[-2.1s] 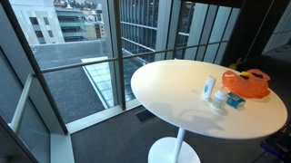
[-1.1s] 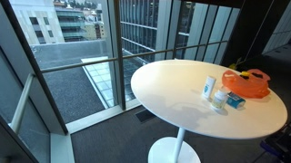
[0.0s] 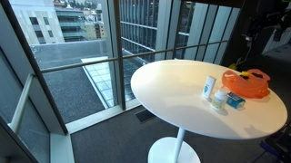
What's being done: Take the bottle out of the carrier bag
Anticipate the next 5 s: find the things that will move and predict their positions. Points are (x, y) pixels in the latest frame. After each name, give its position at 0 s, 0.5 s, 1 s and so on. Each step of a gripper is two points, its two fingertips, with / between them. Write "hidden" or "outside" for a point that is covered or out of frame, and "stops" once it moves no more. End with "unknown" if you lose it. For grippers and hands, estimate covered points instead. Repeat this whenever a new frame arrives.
brown bottle with yellow cap: (242, 81) (242, 81) (242, 81) (242, 81) (242, 81) (242, 81) (242, 81) (242, 81) (242, 81) (242, 81) (237, 79)
orange plastic carrier bag: (246, 84) (246, 84) (246, 84) (246, 84) (246, 84) (246, 84) (246, 84) (246, 84) (246, 84) (246, 84) (240, 83)
gripper: (277, 41)/(252, 46) (261, 48)/(240, 52) (257, 51)/(236, 54) (257, 54)/(236, 57) (253, 61)/(233, 62) (247, 66)/(229, 65) (246, 68)/(229, 66) (249, 73)/(231, 71) (252, 74)/(234, 72) (250, 75)/(233, 73) (243, 75)/(235, 73)

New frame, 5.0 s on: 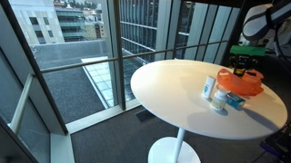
brown bottle with yellow cap: (237, 79) (232, 70) (226, 61) (219, 54) (210, 56) (206, 65) (208, 75) (210, 82) (207, 86) (205, 89) (204, 89)
gripper: (243, 75)/(235, 73) (239, 68)/(231, 67) (235, 57)/(227, 56) (227, 50)/(219, 49) (216, 51)/(208, 50) (214, 60)/(205, 59) (215, 69)/(206, 69) (218, 75)/(209, 76) (214, 80)/(205, 81) (212, 82)/(203, 83) (221, 75)/(203, 77)

